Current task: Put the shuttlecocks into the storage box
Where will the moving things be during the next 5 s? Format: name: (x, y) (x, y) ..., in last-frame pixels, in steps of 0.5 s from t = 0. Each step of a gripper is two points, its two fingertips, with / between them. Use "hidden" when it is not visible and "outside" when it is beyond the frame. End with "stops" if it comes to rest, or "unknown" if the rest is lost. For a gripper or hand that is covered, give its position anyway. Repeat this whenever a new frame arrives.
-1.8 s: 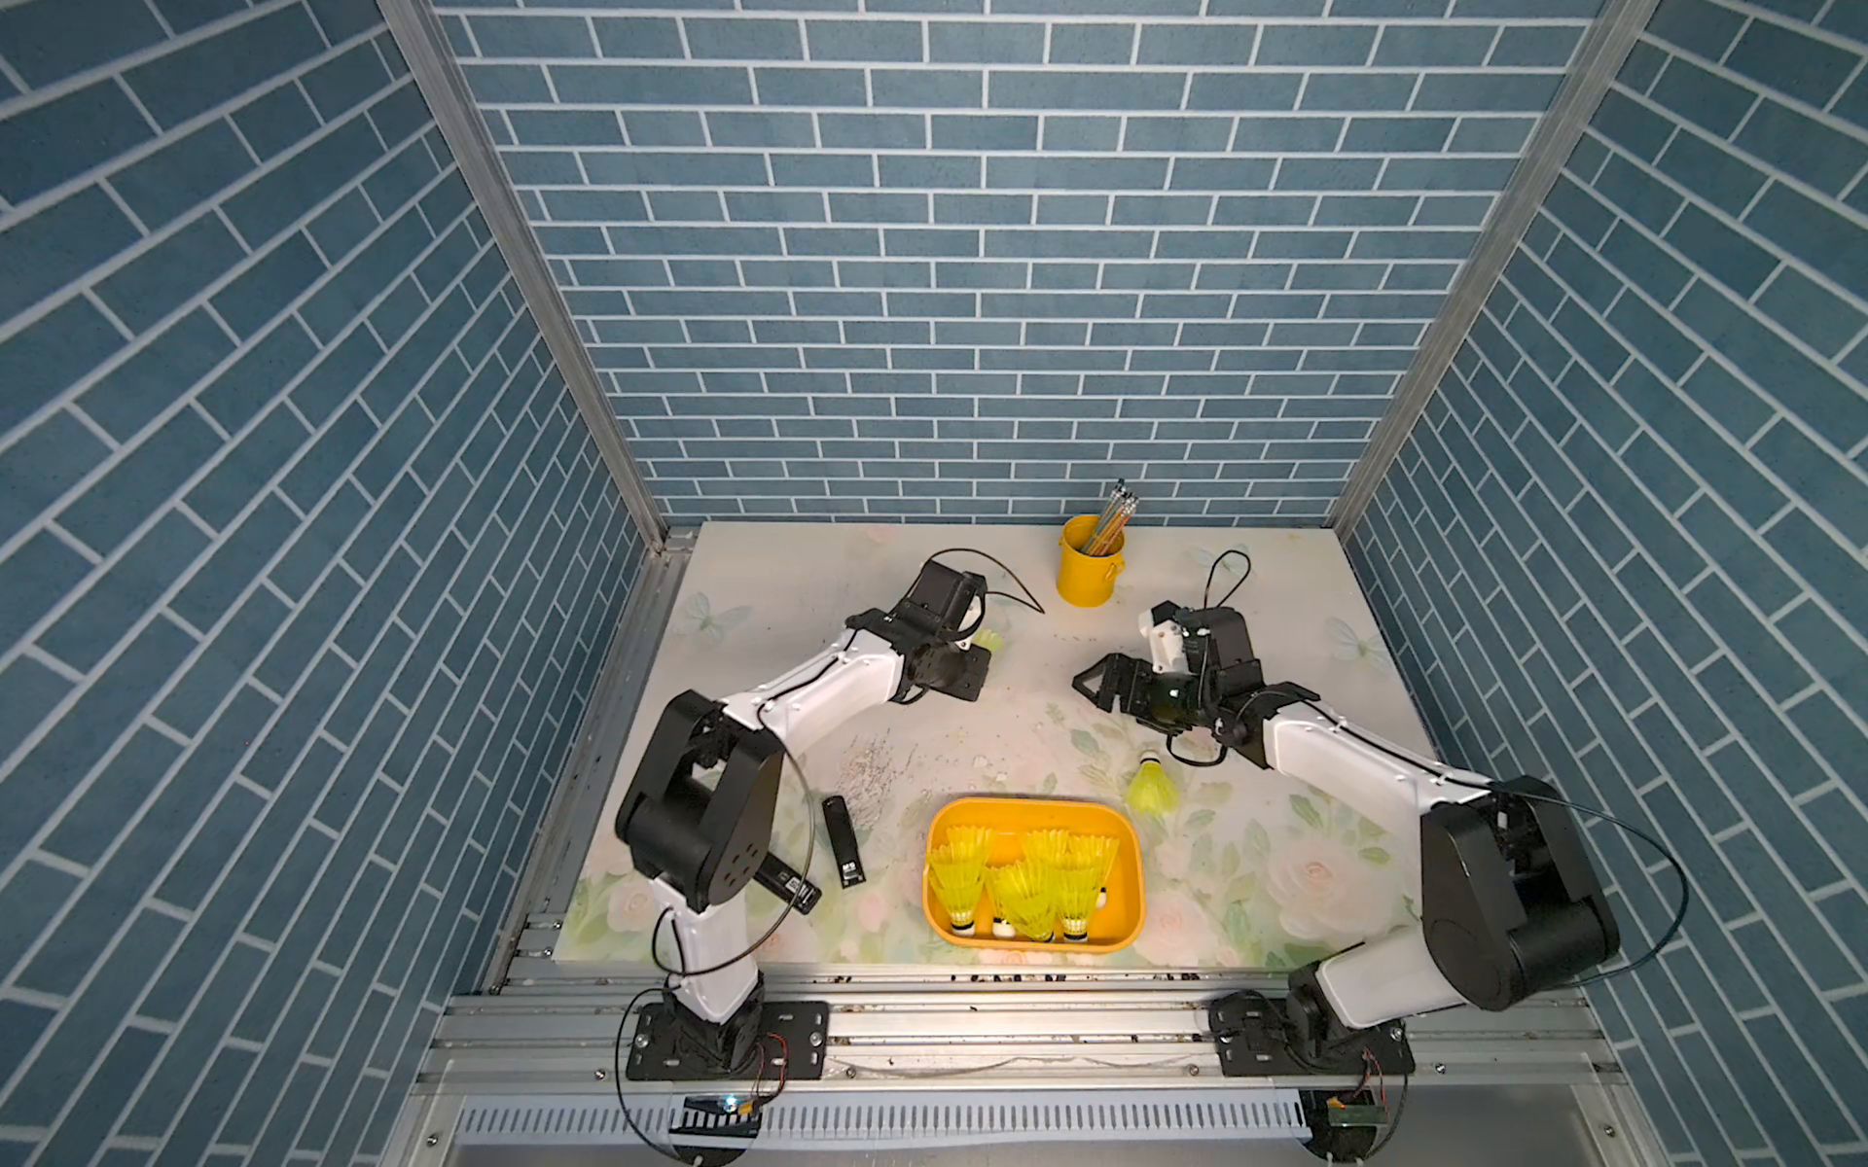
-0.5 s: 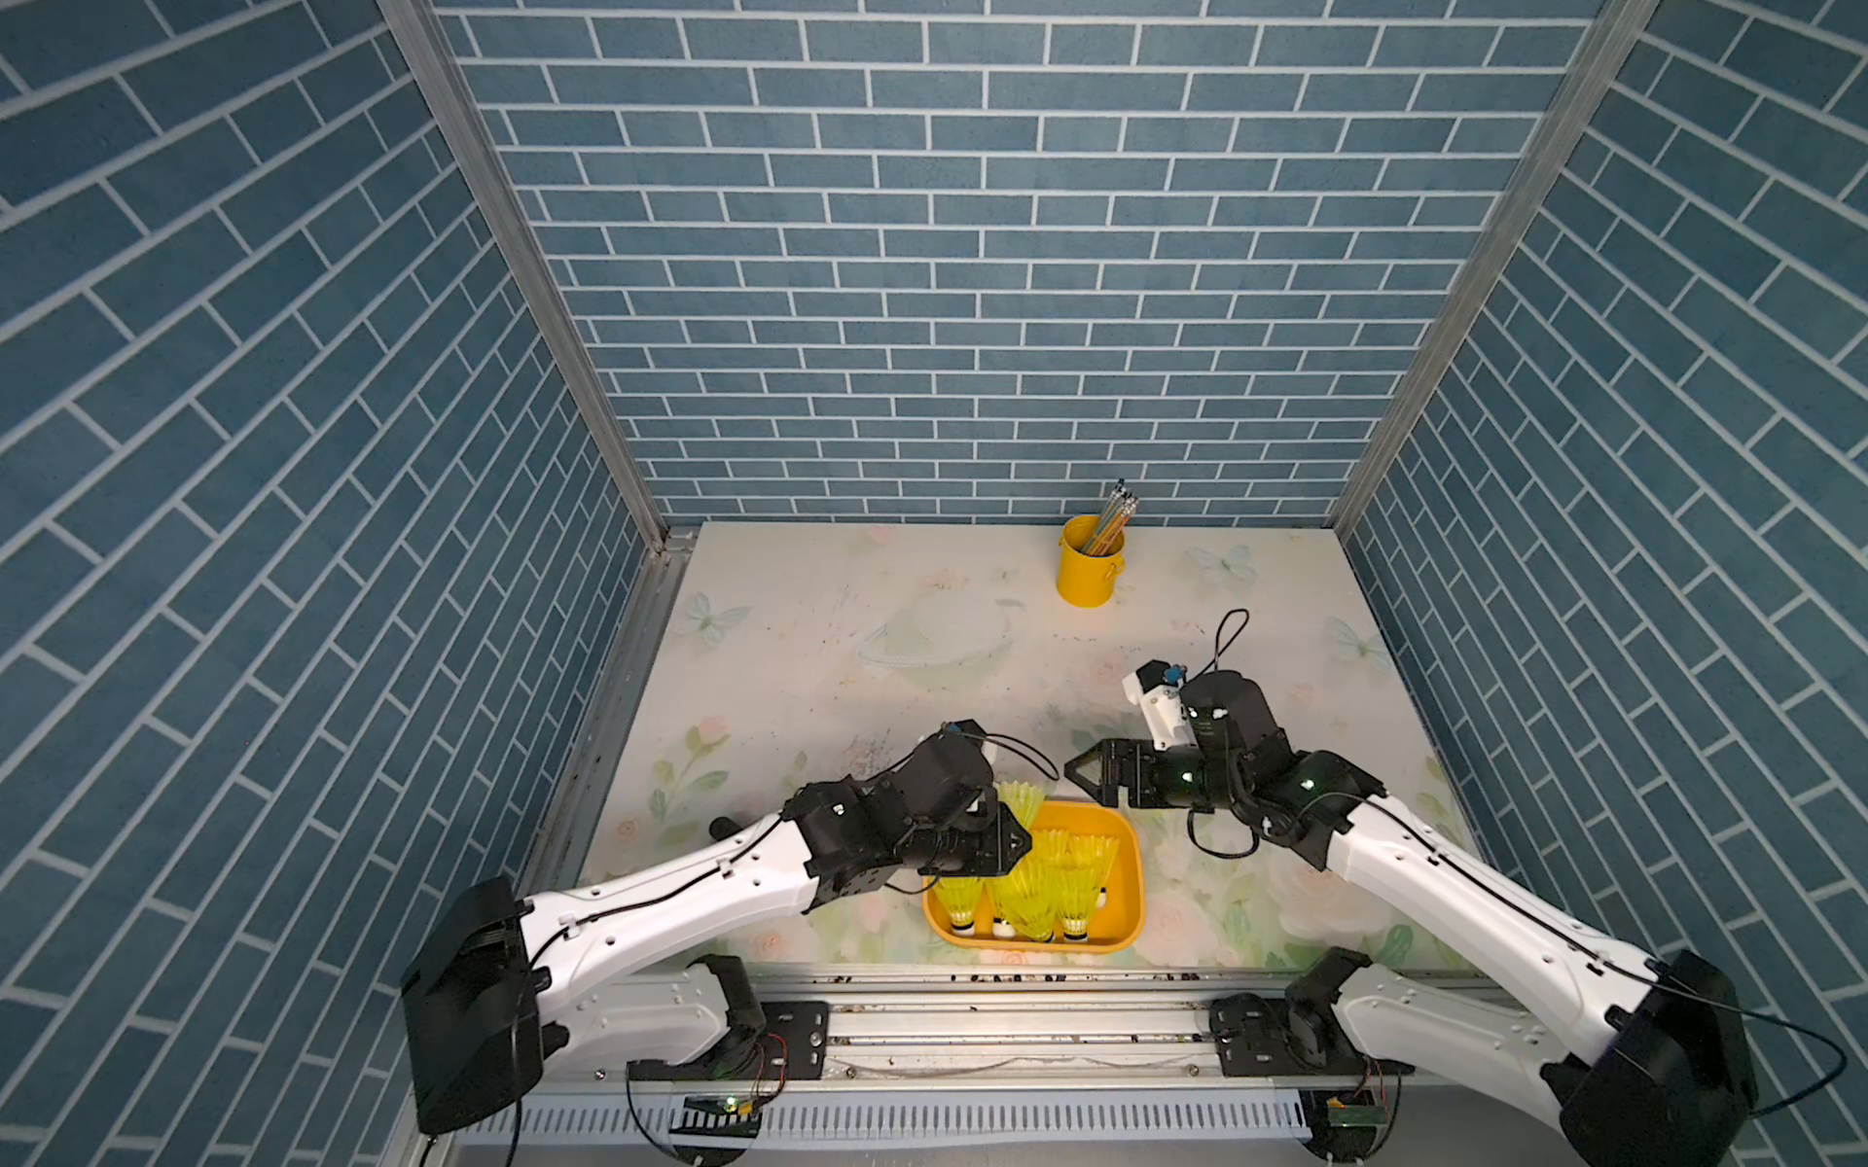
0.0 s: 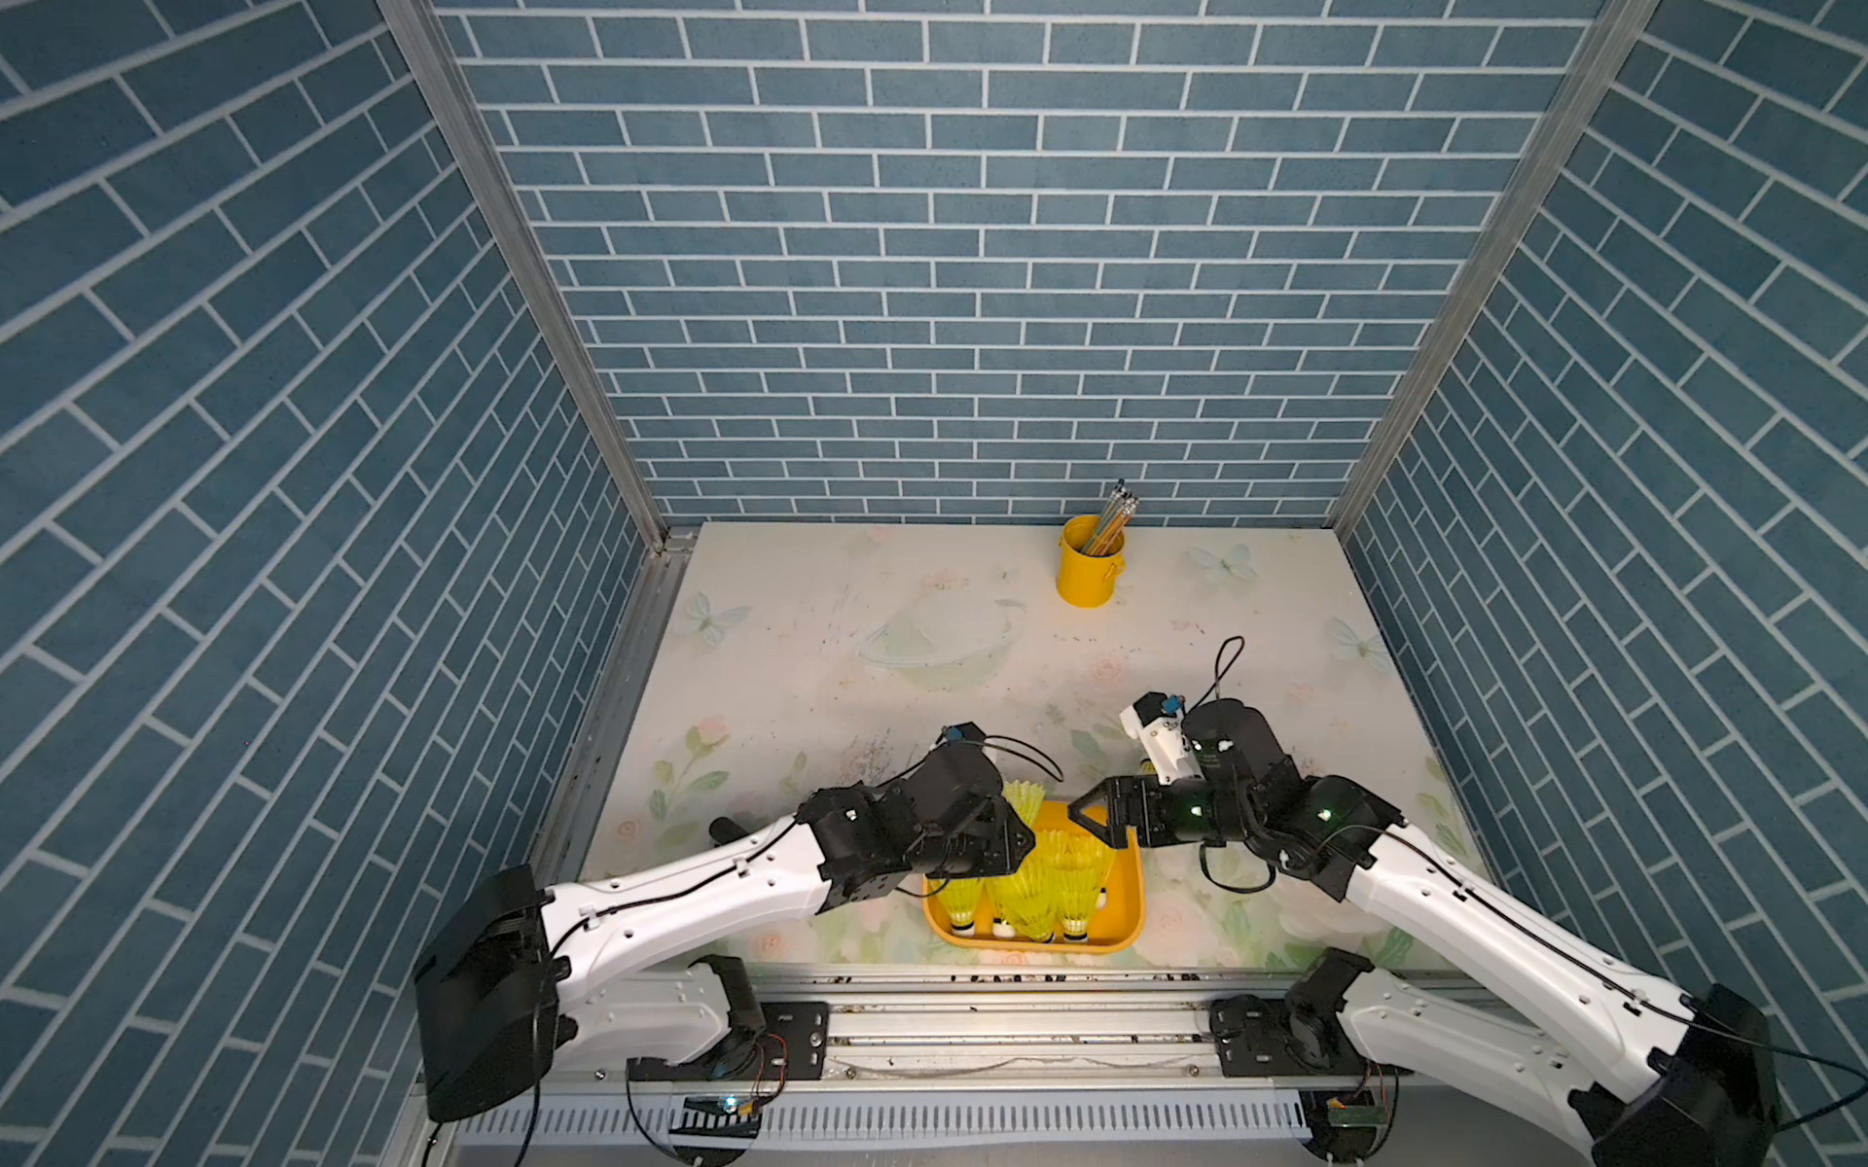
yellow shuttlecock: (1022, 805) (1027, 826) (1033, 842) (1036, 855) stops
yellow shuttlecock: (1150, 785) (1150, 785) (1150, 785) (1150, 785) (1150, 785) (1150, 785) (1141, 760) (1133, 734) (1124, 709) hidden hidden
robot's left gripper: (1012, 843)/(1033, 841) (1016, 863)/(1037, 861) (1015, 872)/(1039, 869) (1012, 879)/(1046, 876) (997, 879)/(1044, 876) (1018, 829)/(1076, 827) (1036, 771)/(1099, 773) (1030, 761)/(1091, 762) (992, 736)/(1044, 719) stops
robot's right gripper: (1070, 812)/(1120, 808) (1068, 836)/(1118, 830) (1072, 840)/(1120, 834) (1070, 856)/(1114, 850) (1080, 837)/(1131, 832) (1158, 755)/(1216, 768) (1178, 787)/(1242, 798) (1145, 783)/(1207, 787) (1111, 734)/(1166, 731) (1119, 722)/(1162, 718) (1134, 712)/(1156, 710)

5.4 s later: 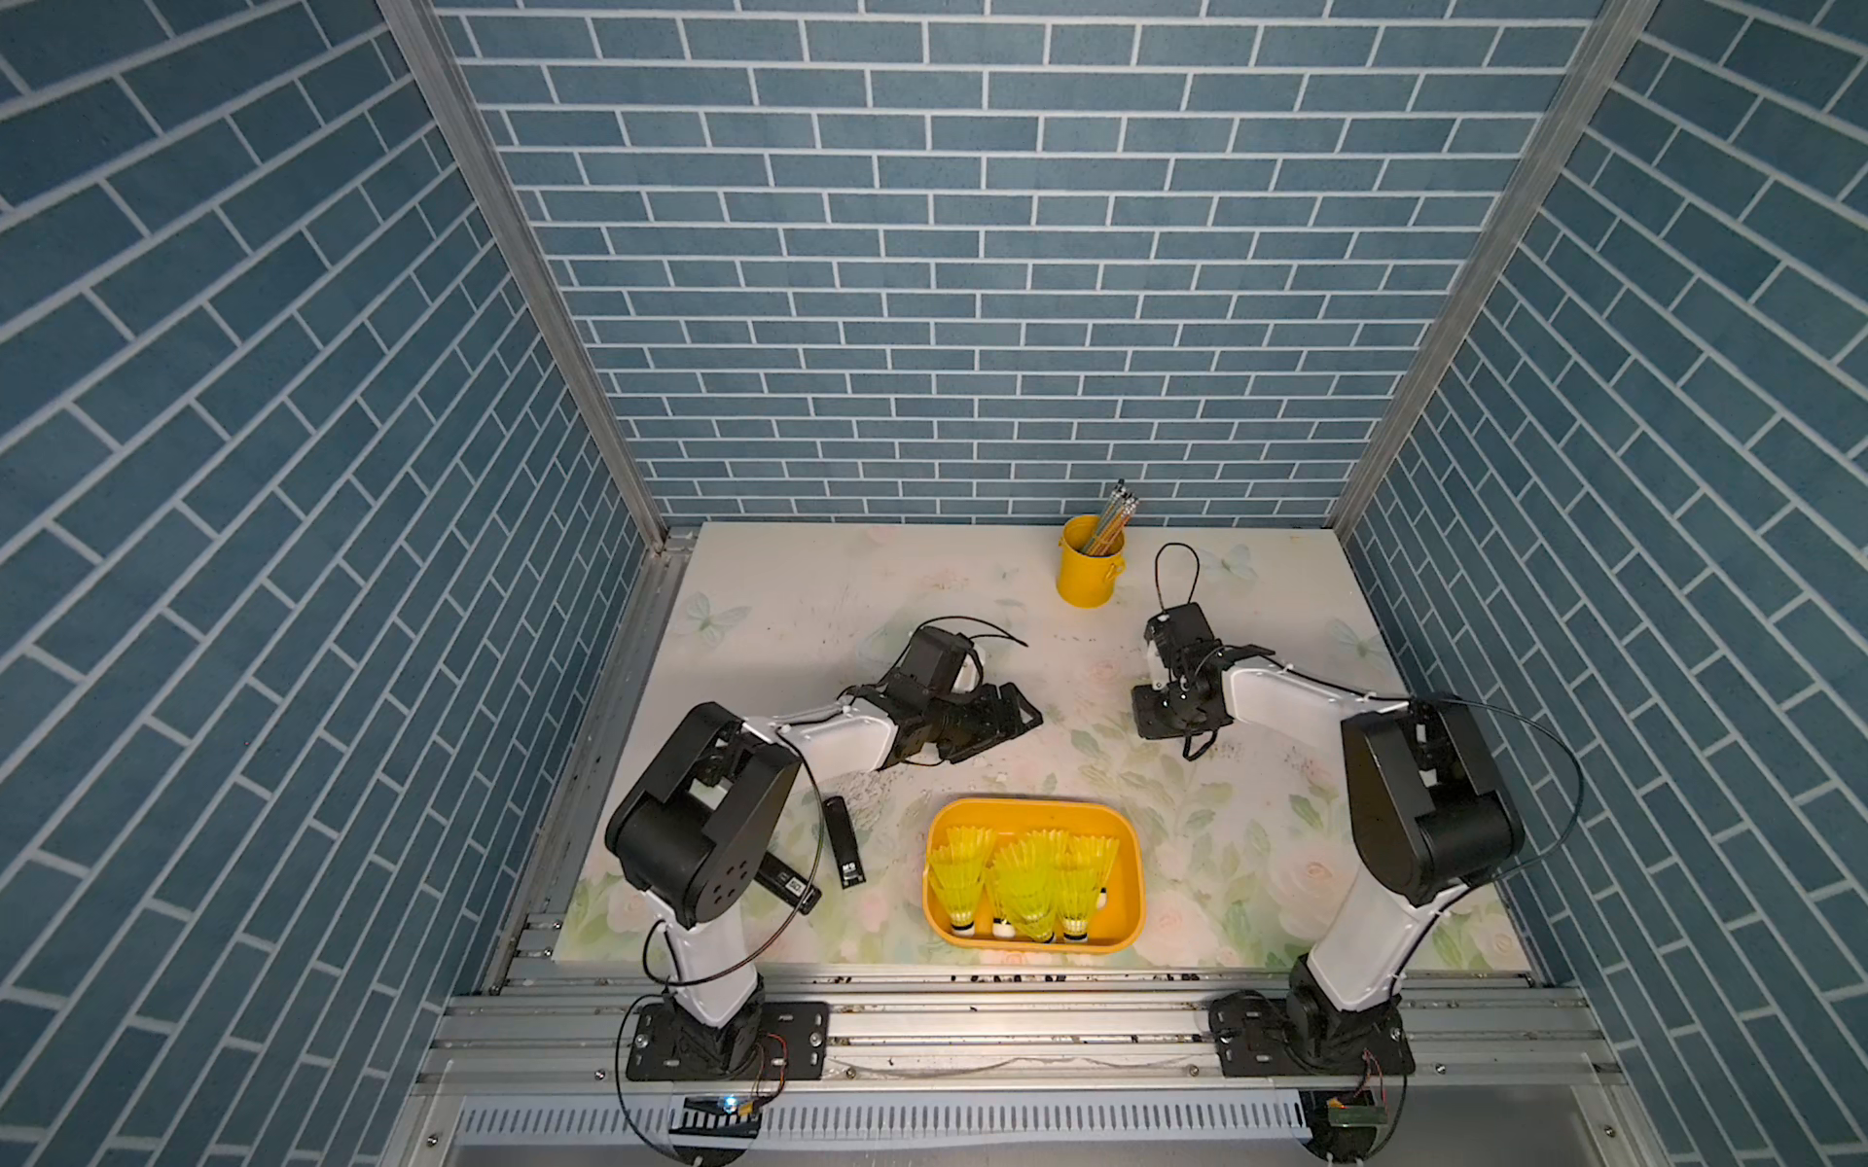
robot's left gripper: (998, 737)/(1040, 718) (983, 728)/(1031, 718) (987, 793)/(1040, 796) (995, 838)/(1049, 846) (994, 838)/(1049, 846) (994, 838)/(1049, 846) (987, 835)/(1045, 842) (902, 725)/(962, 705) (747, 643)/(818, 616) (705, 688)/(779, 671) (705, 697)/(780, 681)
robot's right gripper: (1140, 723)/(1159, 721) (1124, 755)/(1144, 753) (1117, 863)/(1138, 863) (1114, 911)/(1135, 912) (1107, 912)/(1129, 913) (1103, 912)/(1140, 916) (1105, 886)/(1149, 889) (1129, 706)/(1205, 721) (1236, 628)/(1315, 649) (1249, 687)/(1327, 696) (1256, 689)/(1336, 698)

